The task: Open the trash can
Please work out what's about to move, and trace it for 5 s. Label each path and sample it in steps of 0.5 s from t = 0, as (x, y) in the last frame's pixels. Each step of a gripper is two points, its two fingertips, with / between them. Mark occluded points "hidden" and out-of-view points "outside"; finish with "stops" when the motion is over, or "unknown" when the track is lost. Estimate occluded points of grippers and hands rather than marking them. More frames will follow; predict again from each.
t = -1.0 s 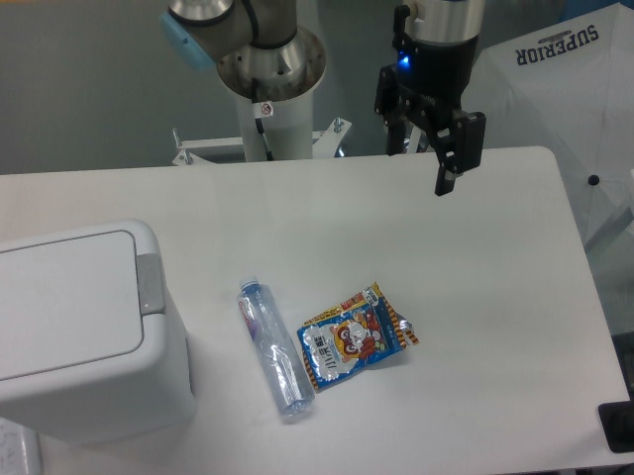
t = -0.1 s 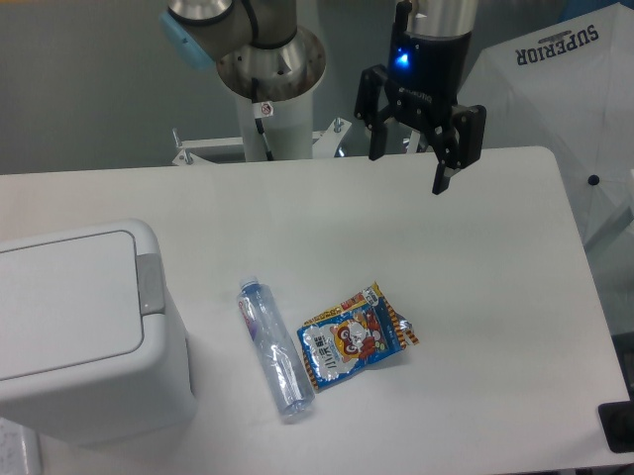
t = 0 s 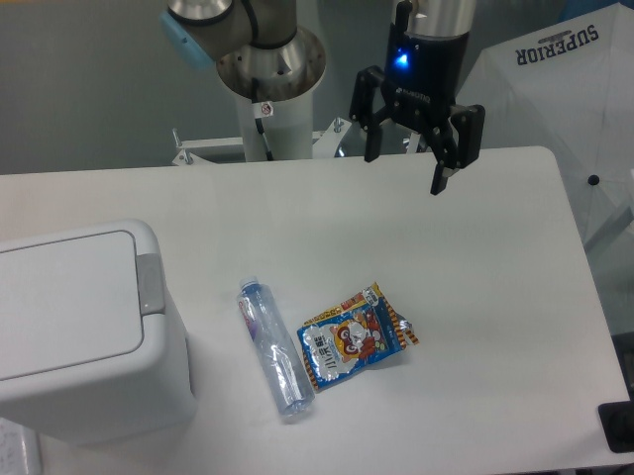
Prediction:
gripper: (446, 164)/(382, 138) (413, 174)/(338, 153) (328, 197)/(250, 173) (285, 235)/(205, 214) (256, 256)/(178, 234) (251, 274)/(174, 256) (244, 283)/(168, 263) (242, 286)/(167, 266) (243, 290)/(169, 270) stops

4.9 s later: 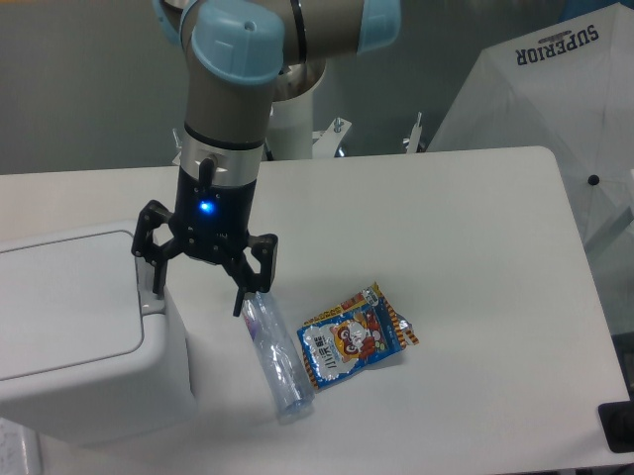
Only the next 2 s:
gripper: (243, 291)/(168, 272) (243, 293)/(170, 273) (243, 292)/(170, 273) (241, 279)/(160, 259) (309, 264)/(231, 256)

